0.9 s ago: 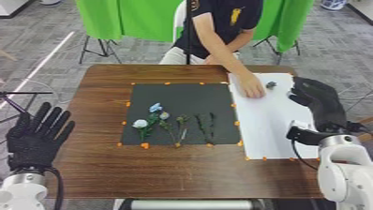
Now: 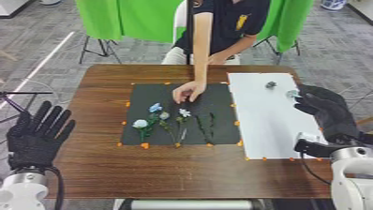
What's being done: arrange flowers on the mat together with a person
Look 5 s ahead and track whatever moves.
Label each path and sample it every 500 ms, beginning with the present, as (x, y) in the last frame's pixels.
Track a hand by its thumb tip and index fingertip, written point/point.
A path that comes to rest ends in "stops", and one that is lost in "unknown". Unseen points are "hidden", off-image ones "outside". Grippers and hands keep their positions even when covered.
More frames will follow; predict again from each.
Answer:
pale teal round flower head: (293, 94) (293, 94) (293, 94) (293, 94) (292, 95) (283, 97) (254, 98) (213, 99) (205, 111) (205, 113) (205, 115)
left robot hand: (26, 112)/(48, 102) (26, 112)/(48, 102) (26, 111)/(48, 102) (31, 112)/(53, 103) (43, 105)/(64, 96) (47, 103)/(68, 94) (46, 106)/(67, 96) (49, 107)/(70, 98) (50, 106)/(71, 98) (50, 108)/(70, 99) (49, 109)/(70, 101)
right robot hand: (295, 106)/(298, 88) (289, 97)/(295, 78) (283, 89)/(291, 69) (285, 95)/(295, 78) (287, 100)/(292, 89) (279, 101)/(280, 92) (252, 101)/(252, 93) (212, 102)/(211, 93) (204, 114)/(203, 104) (203, 113)/(202, 99) (203, 111)/(201, 94)
human hand on the left: (190, 100)/(180, 102) (191, 82)/(185, 84) (193, 64)/(190, 67) stops

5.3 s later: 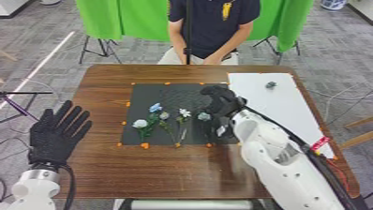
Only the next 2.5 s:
dark grey-blue flower head: (271, 85) (271, 85) hidden hidden (224, 116) (223, 116)
left robot hand: (49, 110)/(69, 101) (47, 108)/(68, 99) (41, 103)/(62, 94) (40, 107)/(61, 97) (39, 107)/(61, 96) (37, 106)/(59, 96)
right robot hand: (202, 110)/(201, 92) (206, 89)/(210, 70) (240, 81)/(241, 72) (247, 87)/(249, 78) (246, 92)/(247, 83) (243, 94)/(244, 85)
human hand on the left: (193, 64)/(190, 67) (193, 64)/(190, 67) (193, 64)/(190, 67) (260, 79)/(257, 83) (238, 107)/(232, 111) (227, 69)/(227, 73)

